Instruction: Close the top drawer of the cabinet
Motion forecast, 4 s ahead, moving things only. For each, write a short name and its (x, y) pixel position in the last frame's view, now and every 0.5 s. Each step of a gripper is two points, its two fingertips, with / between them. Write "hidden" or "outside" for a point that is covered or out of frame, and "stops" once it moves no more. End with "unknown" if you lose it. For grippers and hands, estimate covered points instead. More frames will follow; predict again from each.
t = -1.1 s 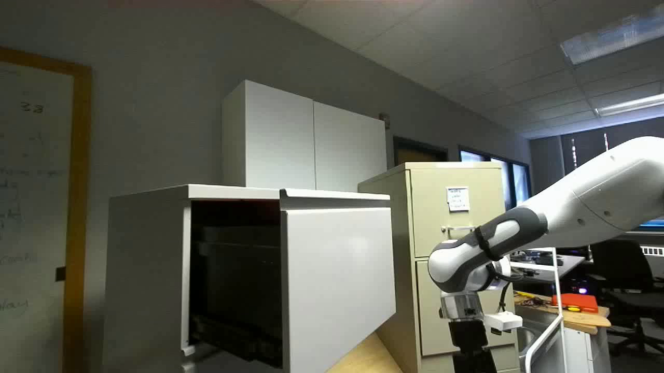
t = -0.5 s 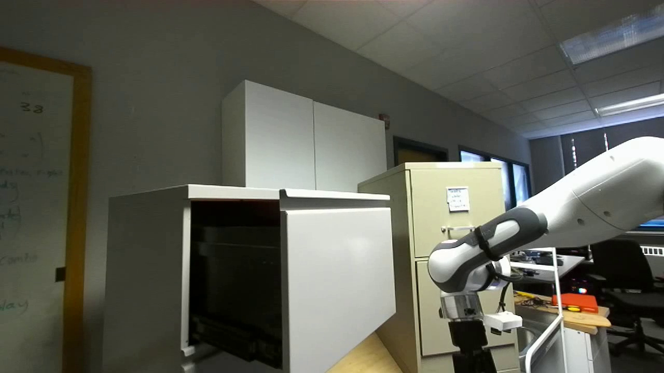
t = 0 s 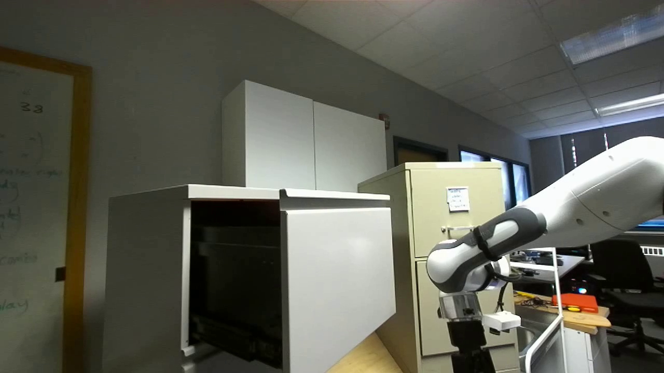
white cabinet drawer: (295, 277) (295, 277) (295, 277) (295, 277) (293, 277) (289, 276) (275, 275) (260, 272) (245, 268)
gripper: outside (469, 372)/outside (442, 321)/(437, 328) (398, 292)/(397, 292) (369, 285)/(369, 286) (352, 279)/(351, 279) (327, 275)/(327, 276) (292, 274)/(291, 274) (255, 281)/(254, 281)

